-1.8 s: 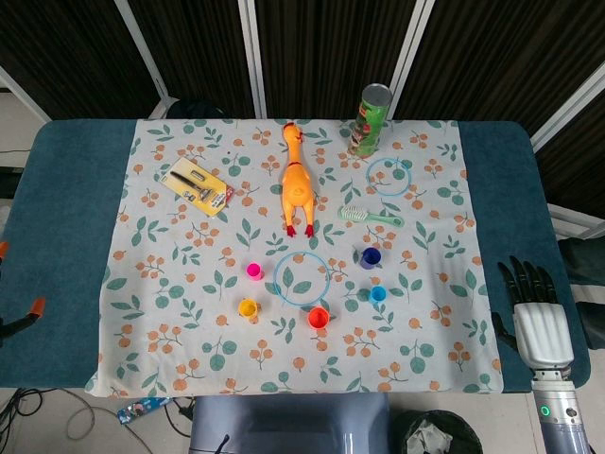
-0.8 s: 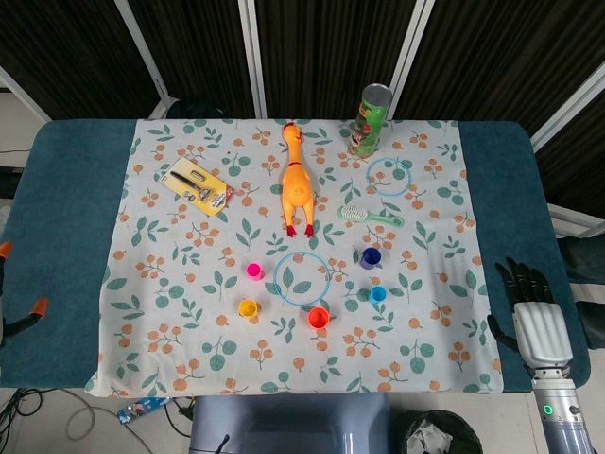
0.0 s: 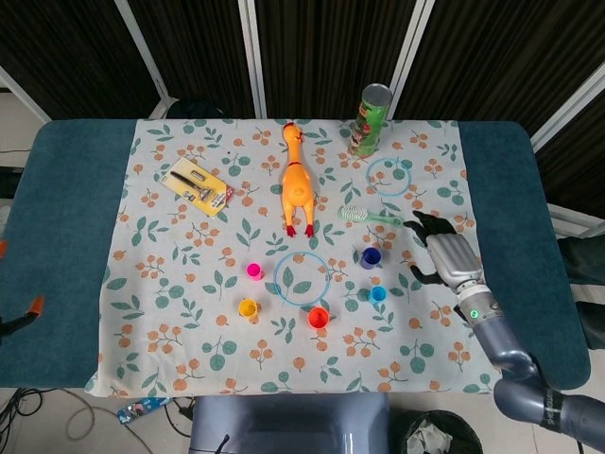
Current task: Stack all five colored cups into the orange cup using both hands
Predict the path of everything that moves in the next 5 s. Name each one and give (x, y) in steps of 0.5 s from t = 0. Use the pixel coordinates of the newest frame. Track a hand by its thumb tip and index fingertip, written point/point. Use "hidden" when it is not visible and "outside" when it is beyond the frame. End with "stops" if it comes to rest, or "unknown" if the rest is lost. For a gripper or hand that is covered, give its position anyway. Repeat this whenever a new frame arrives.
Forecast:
dark blue cup: (370, 258) (370, 258) (370, 258) (370, 258) (368, 257) (361, 262) (348, 297) (334, 323) (321, 322) stops
left robot hand: (41, 298)/(4, 242) (38, 296)/(0, 240) (36, 294)/(0, 239) (37, 294)/(0, 239) (36, 294)/(0, 239) (36, 294)/(0, 239) (36, 294)/(0, 239) (35, 294)/(0, 239) (33, 293)/(0, 238) (31, 292)/(0, 238) (46, 299)/(17, 242)
right robot hand: (412, 267)/(405, 223) (389, 272)/(380, 242) (378, 267)/(370, 240) (375, 266)/(368, 243) (372, 265)/(367, 244) (366, 270)/(359, 249) (354, 307)/(344, 285) (341, 334)/(329, 311) (328, 331)/(316, 310) (328, 328)/(315, 308) (351, 317)/(338, 280)

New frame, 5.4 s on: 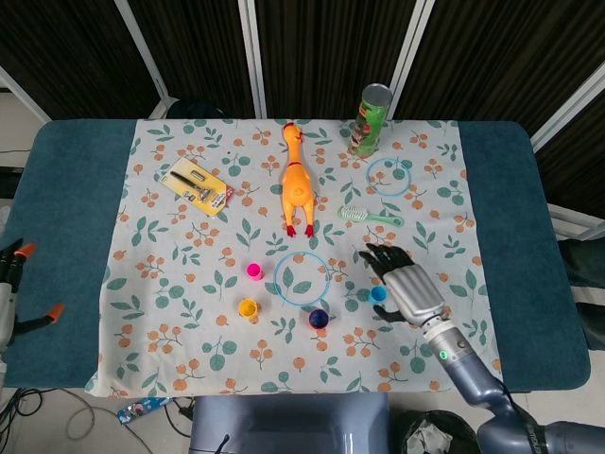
yellow cup: (249, 309) (249, 309) (249, 309) (249, 309) (249, 309) (249, 309) (249, 309) (250, 306) (276, 308) (307, 312) (317, 318)
left robot hand: (61, 305)/(34, 245) (127, 306)/(126, 243) (186, 308)/(208, 253) (222, 316)/(250, 274) (241, 320)/(265, 290) (242, 320)/(263, 292) (242, 318)/(260, 295) (244, 315)/(261, 294) (270, 317)/(287, 297) (301, 320)/(318, 301) (311, 324)/(327, 307)
right robot hand: (374, 306)/(360, 253) (455, 308)/(456, 250) (498, 316)/(509, 258) (503, 316)/(517, 260) (504, 316)/(519, 260) (504, 315)/(520, 260) (502, 315)/(518, 260) (502, 314)/(519, 259) (503, 314)/(520, 259) stops

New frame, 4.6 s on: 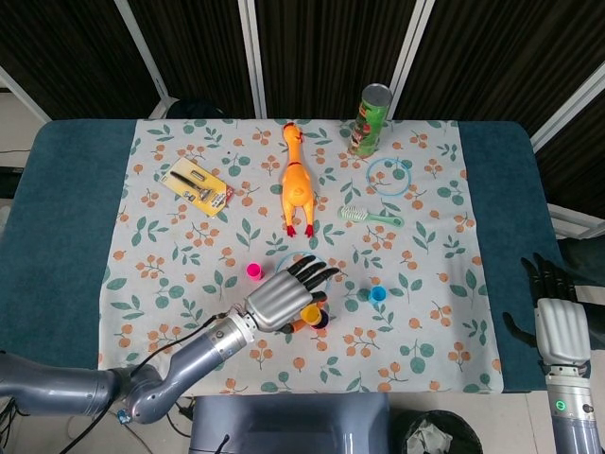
left robot hand: (305, 322)/(321, 304) (312, 324)/(329, 308) (309, 327)/(330, 307) (271, 299)/(298, 252) (198, 270)/(210, 212) (143, 263)/(141, 203) (130, 264)/(126, 204) stops
right robot hand: (505, 313)/(522, 258) (506, 312)/(525, 258) (505, 314)/(522, 259) (495, 310)/(507, 254) (446, 297)/(444, 245) (402, 300)/(391, 259) (390, 304)/(382, 272) (385, 306)/(379, 280) (382, 303)/(377, 283) (379, 303)/(375, 285) (375, 307)/(371, 286)

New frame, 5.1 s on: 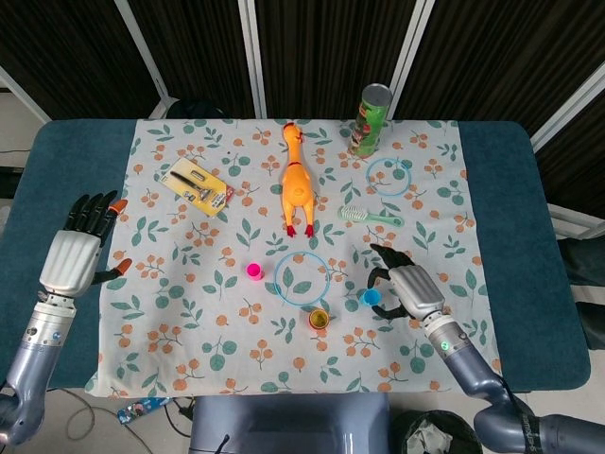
light blue cup: (370, 298) (341, 320) (328, 320) (328, 320) (326, 321) (323, 319) stops
left robot hand: (130, 260)/(126, 201) (132, 261)/(129, 201) (127, 259)/(123, 201) (126, 260)/(122, 201) (125, 260)/(122, 201) (124, 260)/(120, 201) (134, 266)/(135, 207) (171, 277)/(182, 224) (206, 284)/(223, 239) (232, 282)/(248, 248) (248, 280)/(261, 255)
right robot hand: (373, 307)/(370, 287) (347, 329)/(340, 308) (334, 329)/(326, 308) (334, 329)/(326, 309) (330, 330)/(323, 310) (327, 329)/(319, 307) (340, 325)/(325, 277) (429, 311)/(428, 254) (481, 315)/(491, 257) (484, 322)/(495, 266) (481, 322)/(492, 267)

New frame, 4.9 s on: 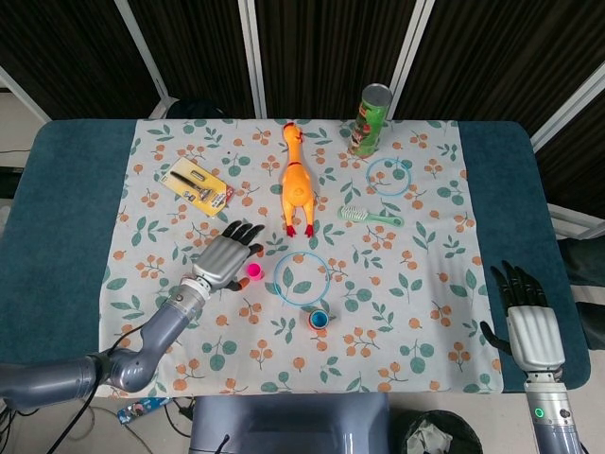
pink cup: (254, 271) (254, 271) (254, 271) (271, 275) (302, 297) (313, 309) (317, 314) (317, 316) stops
left robot hand: (248, 280)/(261, 253) (250, 280)/(259, 261) (250, 278)/(259, 260) (266, 283)/(276, 265) (296, 304)/(309, 286) (307, 316)/(322, 298) (311, 321)/(326, 304) (312, 321)/(326, 305) (310, 323)/(333, 295) (269, 308)/(294, 259) (192, 276)/(195, 220)
right robot hand: (481, 323)/(492, 267) (481, 322)/(493, 267) (481, 322)/(493, 266) (482, 321)/(493, 266) (484, 321)/(496, 266) (488, 320)/(501, 264) (490, 319)/(504, 263) (490, 319)/(505, 264) (493, 318)/(507, 264) stops

